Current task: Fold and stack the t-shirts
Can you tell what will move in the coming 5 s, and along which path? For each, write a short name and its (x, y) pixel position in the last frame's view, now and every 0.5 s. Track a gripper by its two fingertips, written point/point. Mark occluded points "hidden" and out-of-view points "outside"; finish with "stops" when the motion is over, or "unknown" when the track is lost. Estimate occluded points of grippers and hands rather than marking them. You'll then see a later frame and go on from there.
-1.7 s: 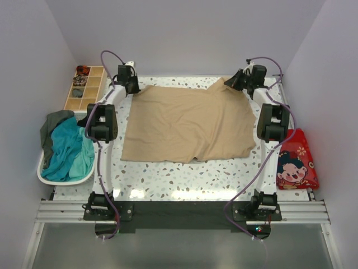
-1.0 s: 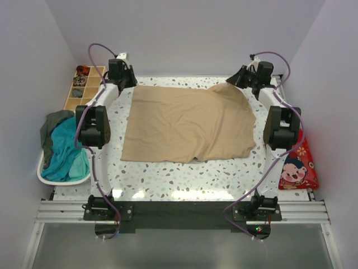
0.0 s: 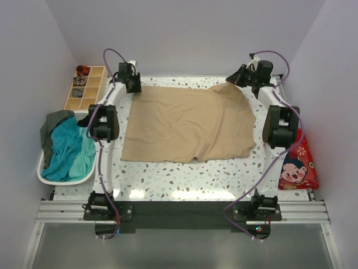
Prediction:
tan t-shirt: (189, 124) (189, 124) (189, 125) (189, 128) (188, 130) (187, 129) (187, 132) stops
robot's left gripper: (135, 90)/(141, 90) (139, 91)/(139, 91) (136, 90)/(136, 90) (136, 104)/(136, 104) (125, 100)/(125, 100) (127, 90)/(127, 90) (134, 100)/(134, 100) (126, 111)/(127, 111) (118, 113)/(129, 110) (132, 103)/(144, 101) (136, 105)/(147, 103)
robot's right gripper: (227, 79)/(227, 79) (227, 79)/(227, 79) (229, 90)/(229, 90) (232, 99)/(232, 99) (244, 105)/(244, 105) (246, 96)/(246, 96) (243, 102)/(243, 102) (242, 118)/(242, 119) (244, 111)/(250, 115) (232, 110)/(237, 113) (225, 114)/(228, 116)

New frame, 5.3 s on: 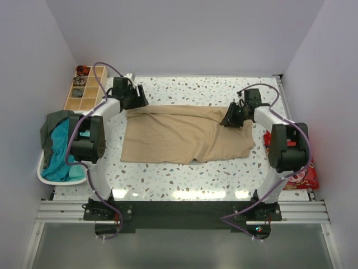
robot's left gripper: (137, 105)/(148, 103) (138, 106)/(149, 104) (140, 107)/(150, 105) (140, 109)/(151, 107) (140, 110)/(151, 108) (141, 110)/(152, 108) stops
robot's right gripper: (221, 124)/(225, 125) (225, 119)/(233, 122) (223, 106)/(232, 109) (223, 108)/(232, 110) (226, 113)/(226, 113) (218, 132)/(224, 132) (220, 115)/(228, 117) (220, 119)/(227, 120) (217, 131)/(224, 132) (218, 135)/(225, 135) (218, 126)/(225, 126)

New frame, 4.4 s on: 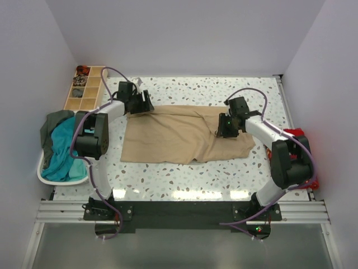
tan t-shirt: (187, 134) (187, 134) (187, 134) (187, 134) (187, 134) (187, 132) (187, 126) (186, 122) stops
robot's left gripper: (143, 110)/(154, 109) (143, 111)/(154, 110) (141, 113)/(152, 111) (140, 117)/(151, 115) (138, 101)/(149, 99) (146, 109)/(156, 107) (146, 96)/(156, 94) (143, 97)/(154, 95) (133, 149)/(145, 145) (131, 152)/(142, 147) (132, 148)/(143, 143)
robot's right gripper: (217, 136)/(224, 136) (219, 124)/(225, 125) (213, 131)/(218, 131) (209, 138)/(215, 138) (218, 122)/(225, 123) (225, 117)/(231, 118) (224, 100)/(230, 102) (227, 103)/(236, 106) (227, 144)/(235, 148) (223, 139)/(230, 143) (224, 139)/(224, 139)

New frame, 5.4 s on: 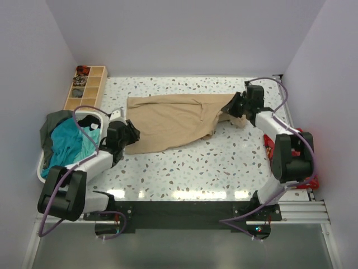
robot's left gripper: (133, 133)/(138, 132) (137, 136)/(140, 135) (151, 133)/(157, 133) (160, 134)/(171, 135) (157, 133)/(170, 134) (155, 134)/(169, 134) (156, 137)/(169, 138) (162, 140)/(174, 142) stops
robot's right gripper: (222, 110)/(223, 110) (213, 104)/(217, 107) (216, 102)/(223, 104) (210, 141)/(220, 141) (207, 137)/(217, 137) (204, 130)/(206, 130) (211, 130)/(212, 130) (217, 134)/(219, 133) (207, 141)/(214, 139) (228, 148)/(235, 150) (221, 155)/(226, 158)

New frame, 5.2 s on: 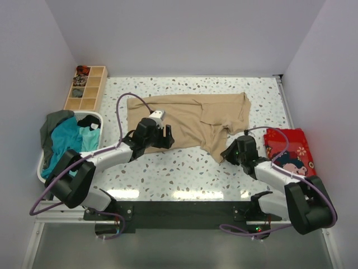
robot's left gripper: (161, 138)/(174, 140) (162, 139)/(174, 142) (162, 142)/(174, 145) (163, 143)/(175, 145) (161, 141)/(174, 144) (157, 138)/(171, 141) (136, 148)/(151, 146) (131, 154)/(147, 151) (126, 155)/(142, 151) (136, 150)/(137, 149) (131, 144)/(131, 144)
robot's right gripper: (221, 154)/(223, 155) (225, 136)/(225, 136) (205, 143)/(209, 144) (218, 138)/(227, 140) (220, 155)/(228, 159) (213, 148)/(216, 150) (220, 152)/(220, 152) (230, 154)/(230, 154) (231, 154)/(231, 154) (236, 152)/(236, 152) (243, 153)/(243, 153)

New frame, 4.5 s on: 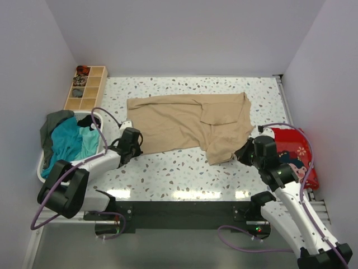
robot's left gripper: (136, 150)/(137, 150) (130, 144)/(130, 144) (125, 148)/(125, 148) (125, 144)/(125, 144) (125, 140)/(125, 140) (125, 138)/(125, 138) (125, 137)/(125, 137) (124, 135)/(124, 135) (124, 134)/(125, 134) (112, 128)/(125, 123) (121, 126)/(134, 121)
robot's right gripper: (236, 152)/(236, 152) (243, 153)/(243, 153) (243, 161)/(243, 161) (239, 148)/(239, 148) (236, 133)/(236, 133) (244, 123)/(244, 123) (245, 118)/(245, 118) (243, 111)/(243, 111) (238, 105)/(238, 105) (233, 94)/(242, 97) (221, 115)/(228, 119)

